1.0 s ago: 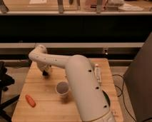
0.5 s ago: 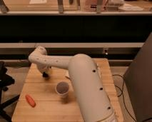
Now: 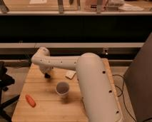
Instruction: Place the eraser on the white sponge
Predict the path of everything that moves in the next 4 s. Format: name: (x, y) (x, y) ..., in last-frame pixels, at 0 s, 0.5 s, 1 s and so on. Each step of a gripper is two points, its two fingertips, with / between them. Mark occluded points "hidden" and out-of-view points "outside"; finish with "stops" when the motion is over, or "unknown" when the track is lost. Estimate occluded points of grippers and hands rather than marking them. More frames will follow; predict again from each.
black eraser: (47, 75) (52, 74) (58, 73) (61, 72) (67, 72) (69, 71) (70, 71) (70, 72) (71, 73)
robot's right gripper: (51, 75)/(50, 75) (54, 73)/(53, 73) (61, 73)/(60, 72) (63, 72)/(62, 72) (68, 72)/(67, 71) (71, 72)/(70, 71) (72, 72)/(69, 71) (75, 74)/(67, 70) (76, 74)/(65, 69)

